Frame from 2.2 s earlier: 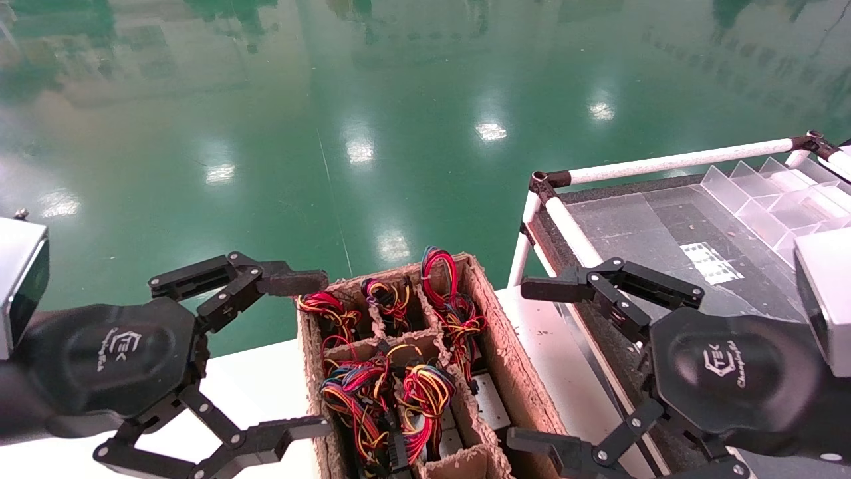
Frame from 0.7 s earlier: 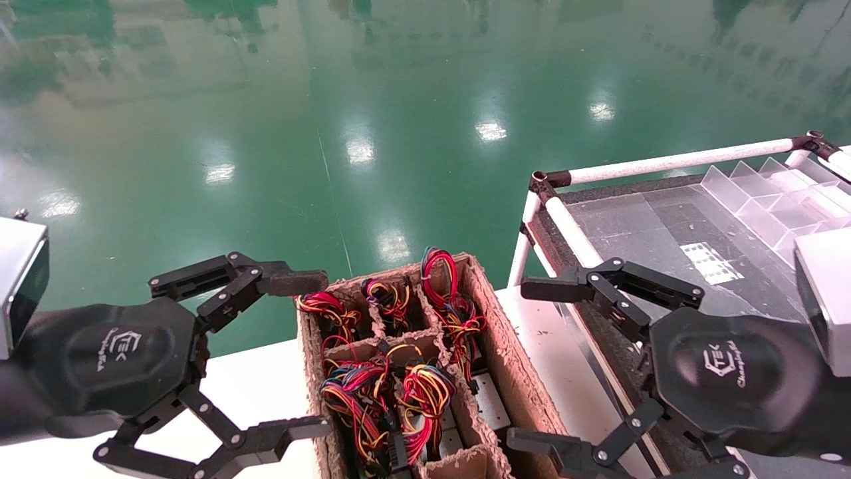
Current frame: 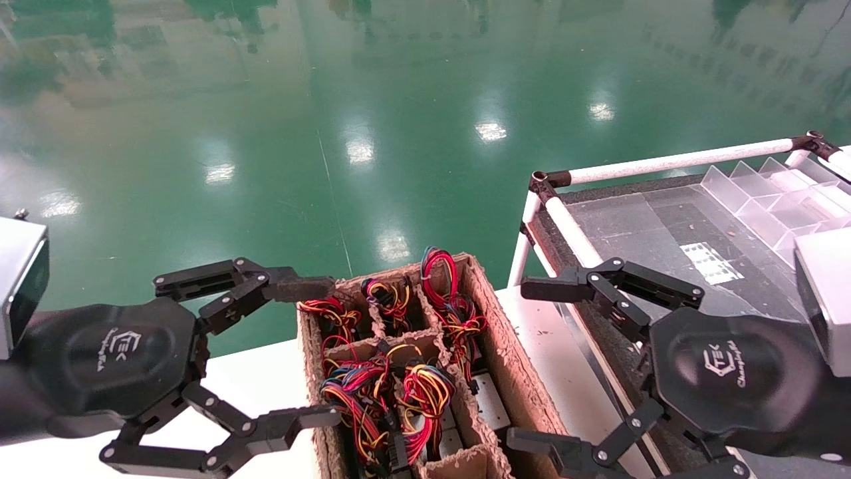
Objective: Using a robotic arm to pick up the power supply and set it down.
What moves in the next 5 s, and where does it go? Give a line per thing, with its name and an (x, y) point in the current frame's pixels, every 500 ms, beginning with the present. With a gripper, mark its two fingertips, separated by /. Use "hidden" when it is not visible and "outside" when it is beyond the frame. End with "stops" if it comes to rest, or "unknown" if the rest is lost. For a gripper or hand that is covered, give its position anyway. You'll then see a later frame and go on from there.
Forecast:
robot's left gripper: (328, 421)/(331, 285) (343, 394)/(344, 303) (353, 361)/(352, 329) (354, 349)/(354, 340) (353, 360)/(353, 330) (343, 393)/(344, 304) (328, 422)/(331, 285) (323, 429)/(327, 281) stops
robot's right gripper: (513, 436)/(520, 316) (513, 436)/(520, 316) (513, 436)/(520, 316) (513, 436)/(520, 316) (515, 435)/(522, 315) (530, 405)/(541, 312) (528, 376)/(541, 312) (509, 361)/(519, 297) (489, 335)/(505, 279) (461, 291)/(484, 246) (448, 261)/(476, 224)

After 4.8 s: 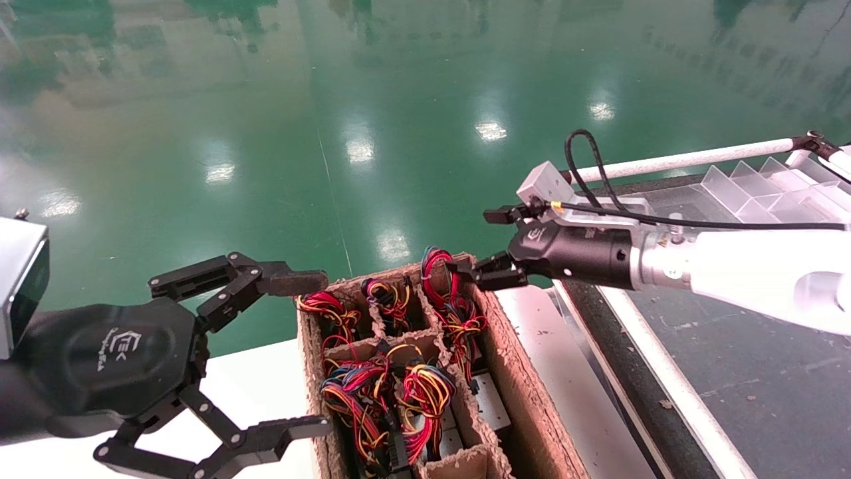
grey power supply with coloured cables: (447, 317) (447, 317) (447, 317) (446, 317) (445, 316) (444, 306) (440, 287) (449, 258) (462, 216) (505, 172) (595, 146)
robot's right gripper: (453, 268)/(480, 229) (438, 266)/(466, 229) (436, 270)/(458, 240) (435, 263)/(447, 248) (437, 263)/(440, 258) (433, 243)/(435, 241) (423, 216)/(425, 213) (433, 166)/(434, 163) (465, 92)/(467, 88) (525, 31)/(527, 28) outside

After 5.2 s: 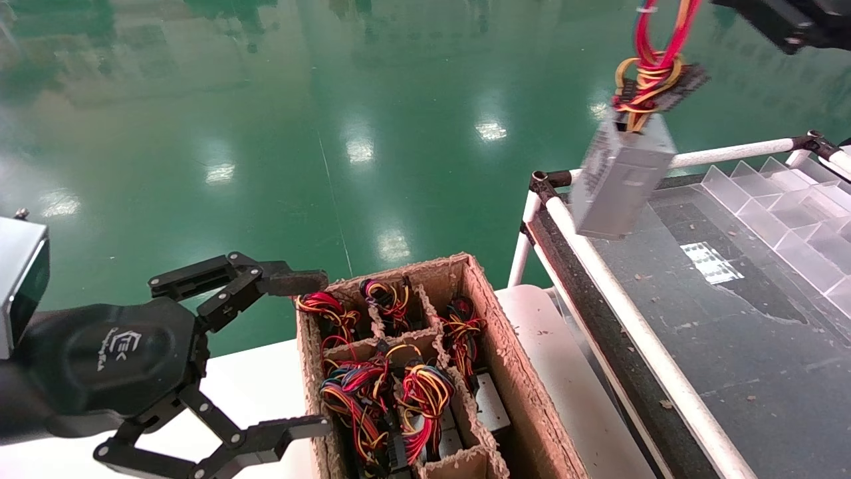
grey power supply with coloured cables: (632, 136) (716, 152) (723, 176) (672, 175) (624, 170) (604, 170) (593, 169) (586, 165) (589, 164) (594, 167) (598, 169)
robot's right gripper: outside (783, 13)/(787, 10) (783, 58)/(787, 56) (718, 79)/(721, 77) (659, 78)/(662, 76) (617, 84)/(620, 83) (587, 82)/(590, 80) (585, 74)/(588, 72) (589, 80)/(592, 79) (598, 78)/(605, 73) outside

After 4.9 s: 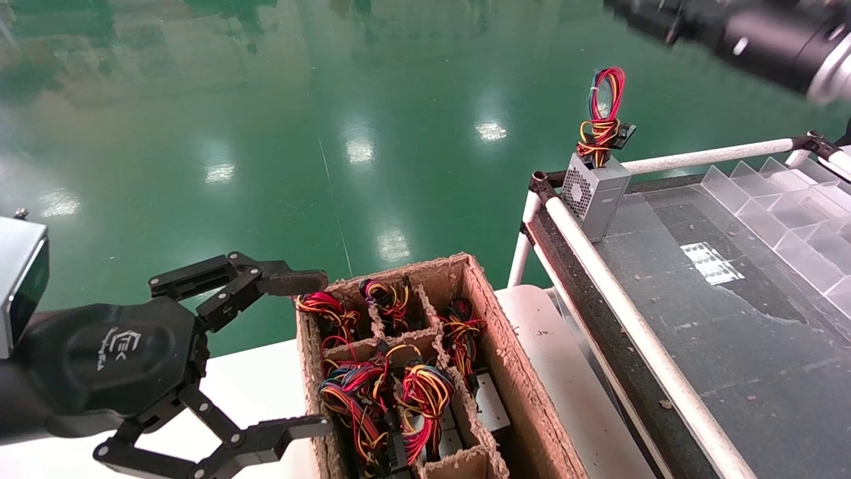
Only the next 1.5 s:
robot's right gripper: (608, 15)/(628, 5) (601, 3)/outside (579, 67)/(622, 30) (548, 173)/(581, 116)

